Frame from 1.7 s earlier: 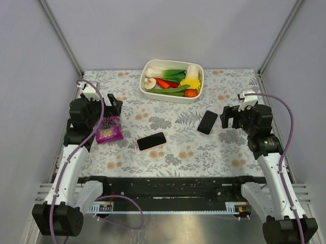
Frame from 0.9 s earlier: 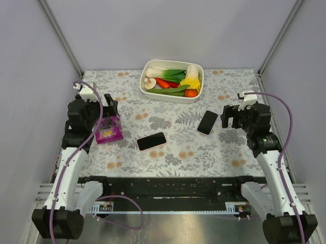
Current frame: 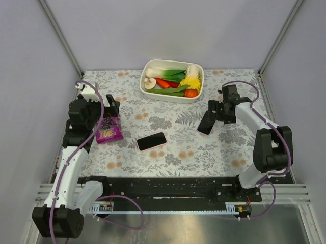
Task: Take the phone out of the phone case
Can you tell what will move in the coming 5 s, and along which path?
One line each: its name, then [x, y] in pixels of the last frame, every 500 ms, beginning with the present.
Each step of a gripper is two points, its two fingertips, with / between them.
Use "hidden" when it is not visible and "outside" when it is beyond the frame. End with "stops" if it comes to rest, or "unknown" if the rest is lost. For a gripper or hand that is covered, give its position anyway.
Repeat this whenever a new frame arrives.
black phone in lavender case: [207, 123] [207, 123] [207, 123] [207, 123] [207, 123] [206, 122] [203, 120] [202, 119] stops
right gripper: [210, 121]/[209, 109] [203, 125]/[212, 123] [198, 127]/[214, 131] [198, 127]/[214, 131] [197, 128]/[214, 131] [193, 129]/[209, 131] [188, 127]/[202, 129] [193, 106]/[202, 116] [202, 103]/[217, 114] [202, 106]/[217, 115] [199, 110]/[215, 118]

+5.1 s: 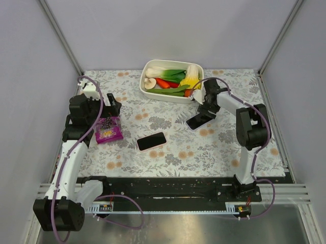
black phone in lavender case: [199, 120] [199, 120] [199, 120] [198, 121] [196, 122] [193, 123] [188, 125] stops
right gripper: [198, 111]/[214, 118] [191, 117]/[208, 124] [200, 108]/[216, 117] [198, 111]/[215, 118] [196, 114]/[213, 119] [192, 117]/[208, 121] [181, 124]/[198, 127] [176, 132]/[195, 134] [176, 132]/[195, 132] [176, 133]/[195, 130] [177, 133]/[196, 129]

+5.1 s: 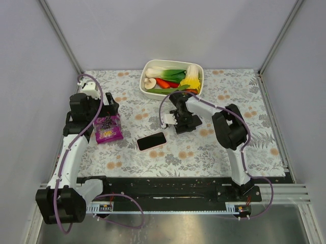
black phone in lavender case: [188, 125] [188, 125] [180, 130] [174, 128] [171, 121] [170, 119] [170, 118] [170, 118] [170, 119] [162, 115] [154, 115]
left gripper: [119, 105]/[110, 93] [119, 105]/[110, 93] [121, 105]/[111, 93] [136, 110]/[125, 95] [149, 111]/[136, 94] [159, 111]/[148, 93] [160, 115]/[155, 103] [161, 117]/[158, 108] [162, 117]/[160, 113] [153, 114]/[151, 110] [144, 116]/[143, 113]
right gripper: [177, 133]/[196, 129] [176, 132]/[194, 129] [168, 129]/[180, 137] [165, 125]/[173, 134] [163, 117]/[169, 128] [162, 116]/[169, 127] [162, 116]/[172, 128] [163, 116]/[173, 129] [164, 117]/[175, 130] [166, 118]/[176, 132] [174, 131]/[187, 139]

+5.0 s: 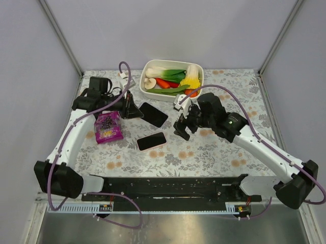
black phone in lavender case: [153, 115] [151, 118] [153, 128] [153, 132] [153, 133] [155, 138] [158, 143] [162, 146] [166, 147] [165, 143] [164, 138]
left gripper: [144, 116]/[142, 113] [141, 121]/[138, 118] [141, 130]/[139, 127] [141, 135]/[139, 130] [142, 136]/[139, 131] [144, 138]/[142, 133] [147, 142]/[145, 137] [150, 145]/[148, 139] [155, 145]/[153, 139] [155, 142]/[153, 136] [153, 138]/[151, 133]
right gripper: [175, 132]/[187, 140] [174, 137]/[190, 142] [171, 138]/[183, 137] [170, 141]/[172, 133] [169, 141]/[171, 134] [171, 146]/[173, 139] [175, 153]/[177, 147] [179, 158]/[180, 151] [183, 162]/[182, 153] [181, 161]/[180, 149] [170, 154]/[170, 140]

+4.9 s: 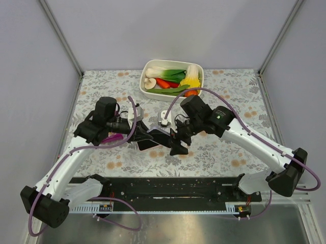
black phone in lavender case: [164, 138] [164, 138] [162, 136] [163, 136] [164, 136] [160, 134] [152, 129] [151, 130] [151, 132] [154, 135] [158, 137]
left gripper: [153, 138]/[151, 133] [153, 138]/[151, 133] [152, 137]/[149, 131] [156, 138]/[152, 127] [158, 135]/[153, 127] [155, 134]/[151, 127] [146, 130]/[141, 123] [145, 131]/[140, 123] [145, 132]/[140, 125] [148, 135]/[143, 127] [151, 136]/[146, 128]
right gripper: [171, 155]/[171, 141] [166, 148]/[168, 136] [169, 147]/[171, 137] [169, 147]/[171, 137] [170, 147]/[172, 136] [168, 144]/[169, 131] [168, 144]/[170, 126] [166, 140]/[169, 129] [167, 140]/[169, 133] [170, 143]/[172, 136] [175, 148]/[176, 141]

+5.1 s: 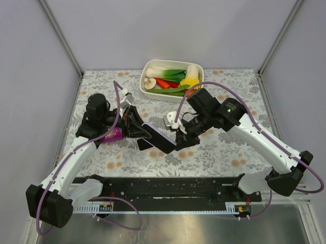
black phone in lavender case: [159, 138] [161, 143] [162, 145] [161, 139] [160, 131] [159, 123] [158, 114] stops
left gripper: [152, 137]/[147, 128] [154, 141]/[150, 131] [155, 143]/[151, 132] [155, 138]/[151, 129] [154, 130]/[149, 123] [152, 122]/[146, 115] [150, 113]/[143, 108] stops
right gripper: [176, 150]/[177, 143] [179, 156]/[179, 148] [181, 160]/[179, 150] [172, 153]/[172, 140] [166, 145]/[169, 130] [168, 139]/[173, 124] [171, 132]/[178, 118] [169, 131]/[177, 119] stops

